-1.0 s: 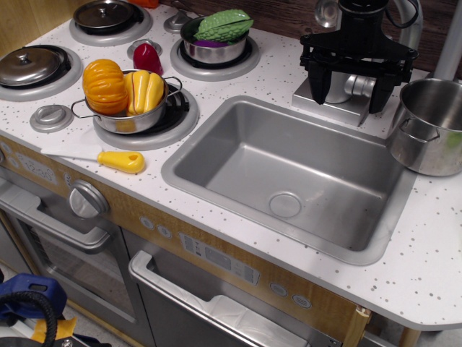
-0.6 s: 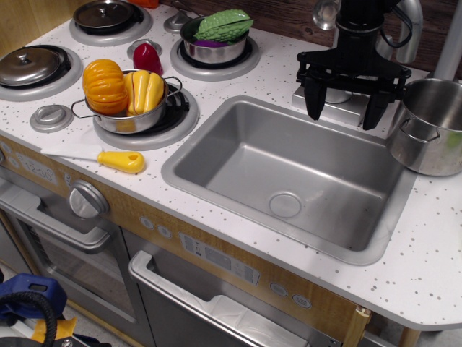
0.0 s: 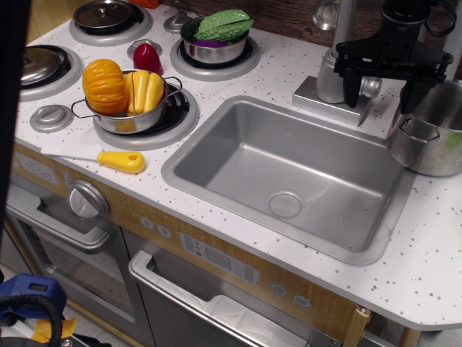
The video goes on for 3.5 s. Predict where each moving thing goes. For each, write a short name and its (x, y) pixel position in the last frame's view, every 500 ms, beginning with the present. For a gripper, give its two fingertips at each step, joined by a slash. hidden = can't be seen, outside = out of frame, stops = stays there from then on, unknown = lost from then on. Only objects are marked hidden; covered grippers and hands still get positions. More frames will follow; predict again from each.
tall steel pot: (433, 127) (445, 124) (449, 124) (453, 124) (453, 124) (451, 127) (437, 127) (404, 137)
black robot gripper: (351, 107)/(405, 114) (364, 97)/(418, 102) (381, 86)/(437, 91) (399, 75)/(455, 80) (390, 99)/(447, 103) (381, 126)/(433, 127) (378, 132)/(404, 130) (357, 124)/(375, 126)

